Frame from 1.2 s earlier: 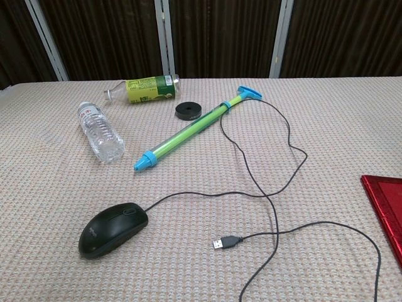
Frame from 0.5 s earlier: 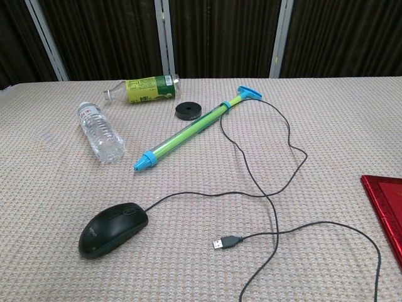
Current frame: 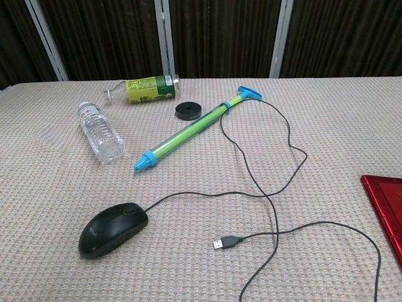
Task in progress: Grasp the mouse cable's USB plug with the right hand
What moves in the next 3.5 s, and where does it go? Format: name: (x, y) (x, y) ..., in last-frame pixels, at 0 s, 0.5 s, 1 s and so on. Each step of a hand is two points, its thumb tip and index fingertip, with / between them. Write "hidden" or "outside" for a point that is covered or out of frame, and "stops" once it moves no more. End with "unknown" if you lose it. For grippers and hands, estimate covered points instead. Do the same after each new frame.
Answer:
five-fingered robot hand: outside (337, 196)/(310, 151) (271, 227)/(256, 192) (246, 240)/(241, 214) (235, 250)/(235, 230) (229, 252)/(230, 236) (224, 251)/(223, 235) (223, 251)/(223, 235)

